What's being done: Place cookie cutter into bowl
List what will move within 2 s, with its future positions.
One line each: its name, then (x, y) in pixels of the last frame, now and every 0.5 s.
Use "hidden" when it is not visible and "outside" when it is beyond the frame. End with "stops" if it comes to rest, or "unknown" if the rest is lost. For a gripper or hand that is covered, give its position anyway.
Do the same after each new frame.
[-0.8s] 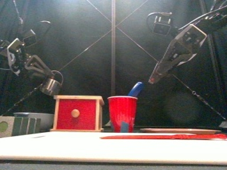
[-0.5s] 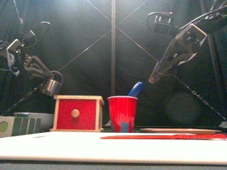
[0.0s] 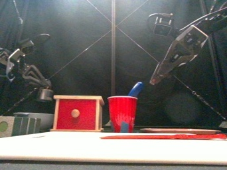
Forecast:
metal cookie cutter: (45, 93) (39, 98) (36, 104) (37, 111) (38, 116)
robot's left gripper: (39, 80) (36, 85) (35, 87) (35, 88) (33, 92)
robot's right gripper: (161, 68) (161, 70) (159, 73) (159, 75) (157, 77)

